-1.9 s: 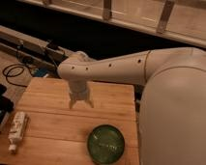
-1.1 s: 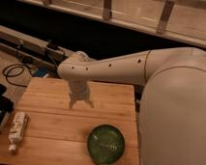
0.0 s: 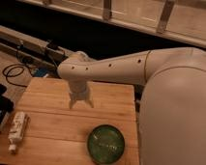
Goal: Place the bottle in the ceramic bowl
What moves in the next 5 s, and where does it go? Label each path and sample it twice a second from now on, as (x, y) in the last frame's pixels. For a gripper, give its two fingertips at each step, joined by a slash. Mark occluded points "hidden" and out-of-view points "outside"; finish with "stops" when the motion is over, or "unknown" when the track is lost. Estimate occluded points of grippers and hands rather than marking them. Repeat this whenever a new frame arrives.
robot's right gripper: (72, 108)/(92, 106) (71, 106)/(91, 103) (53, 99)/(73, 92) (54, 98)/(74, 93) (53, 100)/(73, 95) (34, 97)/(54, 91) (22, 97)/(43, 90) (21, 98)/(41, 91) (4, 110)/(25, 100) outside/(21, 106) (1, 120)/(22, 108)

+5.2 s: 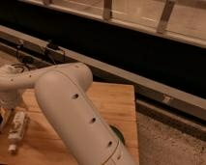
plastic bottle with white label: (18, 131) (18, 131) (17, 132) (17, 133) (18, 132) (25, 131) (34, 130) (40, 129) (45, 127) (51, 120) (59, 106)
robot's right gripper: (3, 122)/(24, 111) (2, 125)/(24, 114) (4, 128)/(25, 118) (6, 131)/(26, 121) (9, 130)/(21, 124) (15, 126)/(17, 125) (29, 124)/(31, 123) (40, 123)/(42, 123) (47, 119)/(49, 119) (45, 117)/(47, 117) (52, 101)/(54, 100)

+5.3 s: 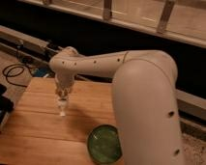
plastic bottle with white label: (63, 97) (80, 107) (85, 113) (89, 111) (96, 111) (107, 116) (107, 122) (105, 125) (105, 125) (106, 126) (106, 127)
robot's right gripper: (62, 93)/(63, 93) (81, 100)/(82, 100) (85, 105)/(87, 105) (85, 105)/(87, 105) (100, 101)/(102, 101) (112, 106)/(113, 107) (107, 116)/(109, 116) (107, 116)/(108, 117) (103, 115)/(112, 118) (97, 113)/(119, 120) (97, 113)/(119, 120)

